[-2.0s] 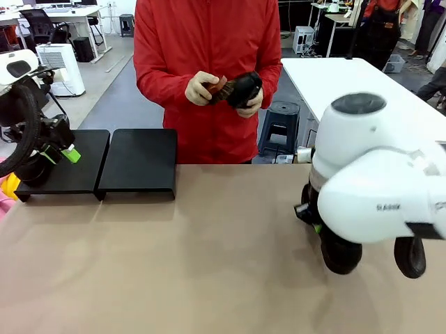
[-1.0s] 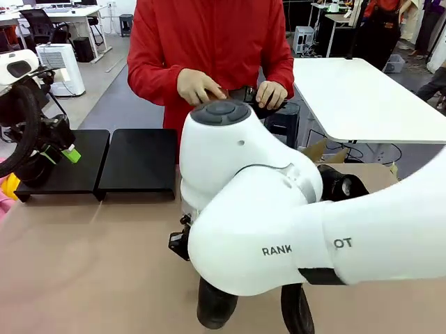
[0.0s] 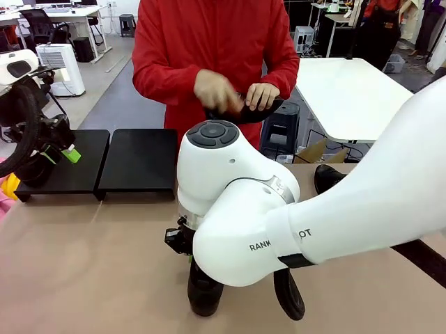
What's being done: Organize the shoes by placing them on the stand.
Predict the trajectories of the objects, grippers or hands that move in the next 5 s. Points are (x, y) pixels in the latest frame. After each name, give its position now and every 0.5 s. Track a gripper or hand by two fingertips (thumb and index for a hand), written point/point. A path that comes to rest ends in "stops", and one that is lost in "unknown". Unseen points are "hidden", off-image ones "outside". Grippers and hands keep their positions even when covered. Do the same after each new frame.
black lace-up leather shoe: (247, 109) (252, 106) (254, 96) (256, 86) hidden (260, 81) (264, 72) (273, 69) (282, 68) (268, 78) (254, 88)
brown wooden shoe brush: (232, 105) (235, 95) (233, 87) (232, 80) (232, 79) (234, 79) (238, 72) (231, 75) (221, 81) (236, 68) (252, 54)
hand on the left: (235, 96)/(237, 110) (239, 87)/(245, 94) (237, 81)/(239, 87) (236, 76)/(233, 79) (235, 71)/(232, 85) (235, 68)/(236, 80) (239, 60)/(243, 71) (231, 64)/(234, 76) (220, 72)/(220, 86) (233, 63)/(239, 61) (247, 54)/(257, 36)
hand on the right: (247, 103)/(252, 109) (254, 100)/(259, 106) (252, 84)/(263, 101) (250, 67)/(267, 95) (252, 63)/(259, 97) (254, 58)/(248, 100) (258, 55)/(251, 95) (269, 53)/(261, 92) (282, 51)/(271, 90) (277, 53)/(267, 94) (272, 54)/(263, 97)
robot's left gripper: (76, 159)/(60, 160) (76, 159)/(60, 160) (76, 159)/(60, 160) (76, 159)/(60, 160) (81, 161)/(65, 161) (122, 200)/(102, 201) (163, 233)/(142, 235) (193, 249)/(172, 245) (197, 258)/(176, 255) (201, 271)/(180, 268) (201, 274)/(192, 273)
robot's right gripper: (199, 259)/(190, 258) (212, 252)/(184, 246) (221, 248)/(179, 238) (221, 251)/(180, 243) (230, 238)/(188, 228) (318, 218)/(280, 201) (341, 237)/(305, 215) stops

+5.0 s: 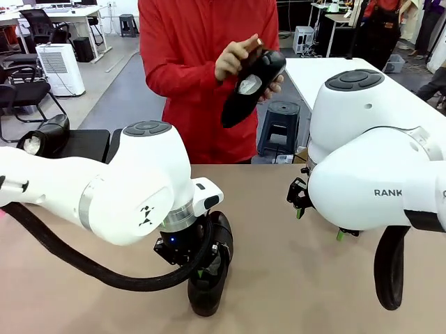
black leather shoe with strap: (210, 263) (187, 236) (165, 209) (133, 175) (99, 140) (86, 137) (79, 142) (78, 145) (77, 149) (76, 154) (76, 154)
black lace-up leather shoe: (254, 88) (263, 85) (271, 82) (277, 79) (282, 76) (280, 72) (277, 68) (272, 72) (266, 82) (261, 93) (265, 96)
brown wooden shoe brush: (252, 54) (247, 65) (241, 76) (244, 76) (248, 74) (251, 71) (254, 67) (250, 68) (251, 66) (257, 63) (263, 68)
hand on the left: (247, 54)/(257, 36) (247, 61)/(249, 58) (247, 67)/(240, 80) (249, 67)/(241, 83) (252, 64)/(244, 82) (254, 62)/(251, 76) (255, 59)/(259, 68) (254, 59)/(251, 73) (253, 62)/(253, 66) (253, 68)/(264, 49) (260, 71)/(271, 56)
hand on the right: (272, 54)/(263, 97) (279, 56)/(269, 97) (286, 59)/(276, 96) (284, 58)/(272, 93) (280, 57)/(266, 89) (276, 56)/(261, 89) (273, 54)/(257, 91) (271, 57)/(252, 90) (273, 62)/(256, 96) (277, 67)/(264, 107) (280, 71)/(271, 108)
robot's left gripper: (201, 274)/(192, 273) (195, 274)/(193, 274) (160, 231)/(159, 231) (104, 160)/(103, 160) (79, 145)/(78, 145) (58, 149)/(57, 149) (59, 155)/(58, 155) (60, 157)/(58, 158) (61, 159)/(59, 159) (67, 159)/(54, 160) (63, 151)/(50, 152)

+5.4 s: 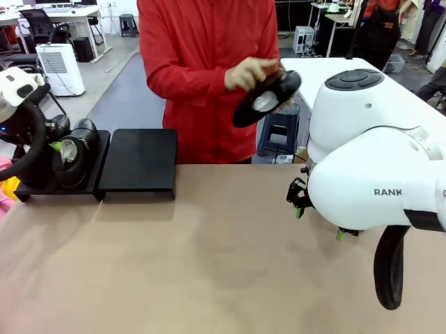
black lace-up leather shoe: (268, 98) (260, 91) (254, 86) (269, 93) (266, 96) (292, 108) hidden hidden hidden hidden hidden
brown wooden shoe brush: (268, 71) (235, 90) (237, 94) (200, 102) (192, 110) (197, 116) (215, 126) (223, 130) (224, 132) (214, 127) (202, 121)
hand on the left: (265, 74)/(277, 62) (236, 80)/(238, 91) (240, 83)/(240, 96) (201, 91)/(202, 106) (192, 100)/(193, 116) (197, 106)/(198, 123) (217, 116)/(214, 133) (226, 120)/(222, 138) (227, 123)/(222, 140) (216, 119)/(214, 136) (202, 113)/(203, 130)
hand on the right: (282, 74)/(276, 109) (262, 72)/(257, 112) (247, 67)/(256, 106) (272, 76)/(267, 107) (267, 78)/(264, 110) (290, 91)/(294, 112) (346, 134)/(350, 150) (375, 166)/(381, 178) (378, 168)/(385, 181) (335, 164)/(341, 174) (282, 159)/(287, 165)
robot's left gripper: (58, 147)/(44, 148) (62, 149)/(48, 150) (57, 128)/(43, 129) (57, 69)/(42, 69) (102, 138)/(88, 138) (95, 162)/(82, 163) (97, 158)/(83, 159) (98, 159)/(84, 160) (112, 168)/(95, 173) stops
robot's right gripper: (338, 237)/(302, 216) (338, 237)/(302, 216) (338, 237)/(302, 216) (338, 237)/(302, 216) (338, 237)/(302, 216) (338, 238)/(302, 217) (342, 249)/(298, 229) (358, 257)/(311, 235) (355, 256)/(309, 235) (359, 248)/(314, 230) (348, 219)/(310, 213)

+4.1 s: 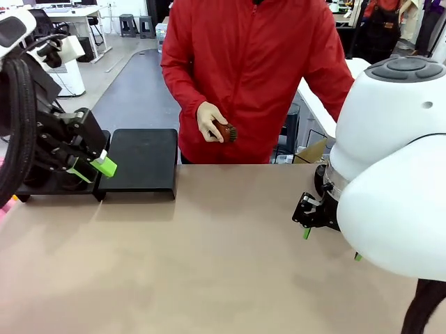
brown wooden shoe brush: (224, 132) (212, 126) (199, 120) (193, 117) (191, 117) (191, 118) (193, 118) (194, 118) (196, 118) stops
hand on the left: (226, 123)/(222, 141) (213, 117)/(212, 134) (200, 112)/(201, 128) (193, 109)/(194, 126) (191, 110)/(190, 127) (191, 110)/(190, 128) (193, 109)/(192, 127) (194, 109)/(194, 127) (196, 110)/(195, 128) stops
hand on the right: (378, 168)/(385, 180) (325, 163)/(330, 172) (271, 158)/(276, 163) (252, 157)/(256, 161) (255, 160)/(260, 163) (261, 161)/(268, 164) stops
robot's right gripper: (355, 256)/(309, 235) (358, 242)/(314, 226) (345, 217)/(309, 212) (347, 200)/(315, 199) (352, 189)/(320, 190) (372, 180)/(340, 183) (380, 175)/(352, 180) (375, 183)/(356, 186) (371, 197)/(353, 201) (366, 200)/(351, 202) (359, 201)/(357, 201)

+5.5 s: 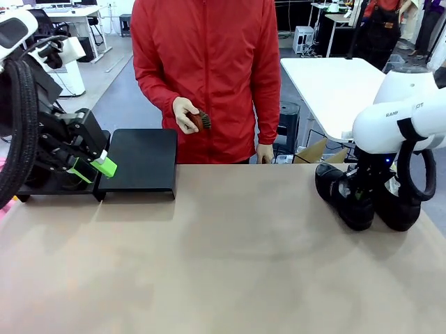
black leather dress shoe: (345, 197) (328, 180) (328, 189) (312, 191) (275, 214) (238, 236) (201, 259) stops
robot's right gripper: (361, 197)/(359, 198) (345, 183)/(343, 183) (345, 191)/(343, 191) (328, 194)/(326, 195) (248, 243)/(246, 243) (219, 256)/(216, 255) (217, 264)/(211, 264) (229, 261)/(204, 257) (250, 254)/(208, 246) (246, 259)/(205, 251) (258, 248)/(218, 236)

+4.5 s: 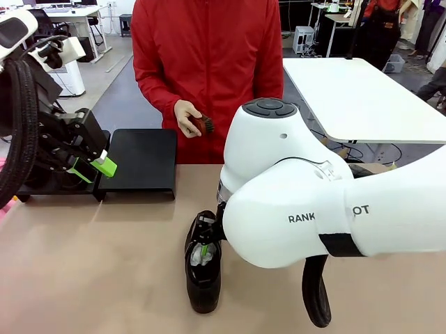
black leather dress shoe: (203, 262) (203, 262) (203, 262) (203, 262) (203, 262) (203, 262) (203, 262) (203, 262) (203, 262) (203, 262) (197, 252)
robot's left gripper: (111, 171)/(94, 175) (113, 172)/(96, 177) (178, 207)/(155, 210) (229, 252)/(208, 254) (234, 261)/(215, 262) (237, 262)/(217, 263) (233, 259)/(215, 259) (230, 258)/(213, 258) (229, 262)/(212, 262) (223, 263)/(219, 263) (223, 263)/(221, 263)
robot's right gripper: (246, 259)/(205, 251) (258, 248)/(218, 236) (332, 235)/(296, 213) (322, 234)/(285, 214) stops

